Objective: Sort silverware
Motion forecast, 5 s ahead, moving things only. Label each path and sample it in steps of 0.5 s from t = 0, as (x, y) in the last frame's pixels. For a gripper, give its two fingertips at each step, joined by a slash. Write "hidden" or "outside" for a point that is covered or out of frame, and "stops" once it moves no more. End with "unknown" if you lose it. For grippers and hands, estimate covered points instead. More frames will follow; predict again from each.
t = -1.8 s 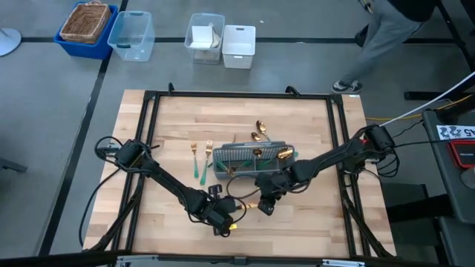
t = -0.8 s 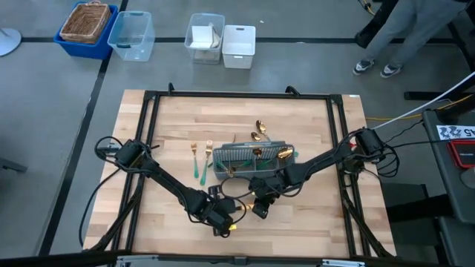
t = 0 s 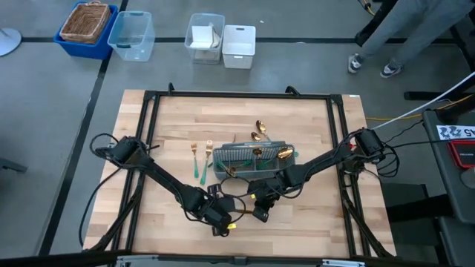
gold knife with green handle: (235, 211) (235, 216) (233, 198) (236, 179) (239, 185) (239, 177) (238, 181) (233, 189) (229, 182) (224, 172) (229, 163)
robot's left gripper: (228, 209)/(228, 211) (225, 211)/(225, 212) (214, 198)/(214, 200) (217, 187)/(217, 189) (219, 180)/(219, 181) (220, 179)/(220, 181) (220, 178)/(220, 179) (219, 182)/(219, 184) (216, 181)/(216, 183) (229, 180)/(229, 182) (226, 197)/(226, 199)
robot's right gripper: (253, 212)/(253, 212) (251, 215)/(251, 215) (253, 202)/(253, 202) (260, 181)/(260, 181) (264, 183)/(264, 183) (262, 173)/(262, 173) (262, 173)/(262, 173) (256, 193)/(256, 193) (252, 180)/(252, 180) (247, 176)/(247, 176) (242, 158)/(242, 158)

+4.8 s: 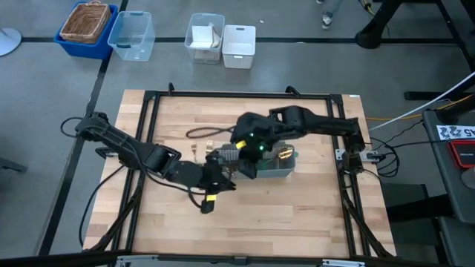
gold knife with green handle: (222, 166) (237, 160) (237, 159) (237, 158) (238, 157) (240, 157) (238, 159) (234, 163) (230, 167) stops
robot's left gripper: (235, 187)/(235, 188) (211, 197)/(211, 199) (208, 189)/(208, 191) (207, 180)/(208, 181) (215, 156)/(216, 157) (223, 159)/(223, 160) (221, 173)/(222, 174) (215, 181)/(215, 182) (212, 181)/(213, 183) (198, 171)/(199, 172) (204, 151)/(205, 151)
robot's right gripper: (236, 165)/(236, 165) (263, 157)/(263, 157) (263, 156)/(263, 156) (264, 155)/(264, 155) (263, 154)/(263, 154) (260, 151)/(260, 151) (252, 154)/(252, 154) (245, 158)/(246, 157) (241, 162)/(243, 156) (258, 151)/(260, 145) (293, 119)/(294, 111)

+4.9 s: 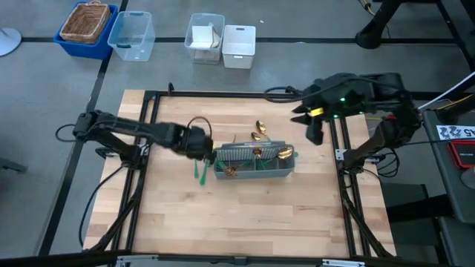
large gold fork with green handle: (206, 162) (206, 162) (206, 162) (206, 162) (206, 162) (206, 162) (206, 162) (205, 162) (206, 160) (217, 148) (234, 130)
gray cutlery caddy: (254, 160) (254, 160) (254, 160) (256, 159) (259, 158) (261, 158) stops
robot's left gripper: (202, 154)/(203, 154) (210, 147)/(211, 147) (204, 151)/(205, 152) (203, 154)/(207, 157) (201, 158)/(205, 160) (200, 156)/(204, 157) (204, 159)/(208, 160) (204, 160)/(205, 160) (208, 158)/(208, 158) (213, 153)/(213, 153) (233, 124)/(233, 124)
robot's right gripper: (290, 120)/(292, 113) (294, 130)/(294, 123) (291, 133)/(292, 127) (291, 133)/(292, 127) (291, 133)/(292, 127) (291, 133)/(292, 127) (291, 133)/(292, 127) (291, 133)/(292, 127) (297, 127)/(299, 120) (302, 124)/(304, 117) (302, 121)/(304, 114)

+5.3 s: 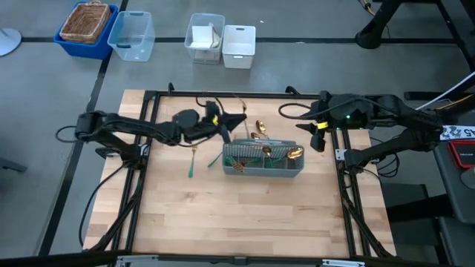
large gold fork with green handle: (244, 119) (254, 151) (258, 159) (259, 161) stops
small gold fork with green handle: (193, 159) (193, 159) (193, 159) (193, 159) (193, 159) (193, 159) (193, 159) (193, 159) (194, 159) (195, 159) (212, 140)
robot's left gripper: (246, 116)/(246, 116) (257, 144)/(257, 145) (256, 152)/(256, 155) (246, 138)/(247, 140) (209, 125)/(210, 126) (184, 141)/(185, 141) (185, 146)/(190, 148) (194, 154)/(197, 156) (194, 156)/(196, 157) (196, 160)/(196, 160) (204, 156)/(204, 156)
robot's right gripper: (296, 125)/(298, 118) (293, 124)/(295, 118) (285, 133)/(287, 128) (286, 134)/(289, 130) (292, 120)/(294, 115) (289, 129)/(290, 124) stops

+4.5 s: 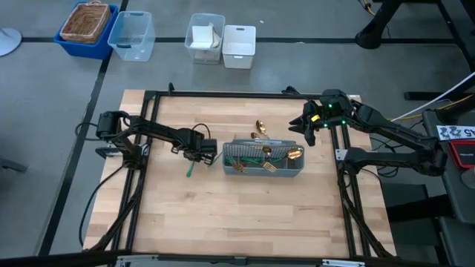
small gold fork with green handle: (195, 159) (212, 140) (229, 121) (246, 140) (256, 155) (261, 161) stops
robot's left gripper: (196, 160)/(196, 160) (204, 156)/(204, 156) (228, 120)/(228, 120) (255, 135)/(255, 135) (255, 152)/(255, 152) (255, 148)/(256, 152) (235, 136)/(236, 140) (201, 145)/(205, 148) stops
robot's right gripper: (288, 128)/(289, 124) (289, 128)/(290, 124) (288, 128)/(290, 123) (289, 127)/(290, 122) (289, 127)/(290, 122) (289, 127)/(290, 122) (289, 127)/(290, 122) (289, 127)/(290, 122) (283, 117)/(287, 114) (271, 116)/(273, 113) (262, 103)/(262, 100)

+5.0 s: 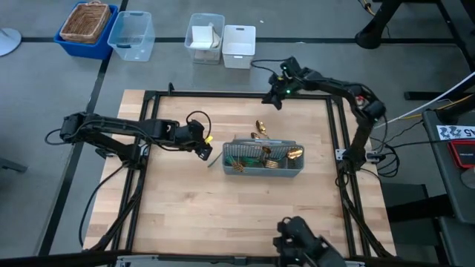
large gold spoon with green handle: (268, 139) (268, 139) (268, 139) (270, 137) (271, 135) (276, 134) (286, 134) (296, 134) (293, 141) (282, 150) (276, 152)
robot's left gripper: (205, 144)/(208, 146) (204, 138)/(207, 140) (204, 134)/(207, 135) (204, 134)/(207, 135) (204, 134)/(207, 135) (204, 133)/(207, 135) (205, 133)/(208, 135) (208, 131)/(212, 133) (213, 129)/(216, 131) stops
robot's right gripper: (262, 103)/(262, 100) (259, 116)/(259, 112) (259, 121)/(259, 118) (258, 125)/(258, 122) (259, 123)/(259, 123) (260, 106)/(260, 106) (281, 83)/(281, 83) (309, 105)/(309, 105) (292, 117)/(292, 117) (281, 135)/(282, 134) (275, 143)/(276, 138)

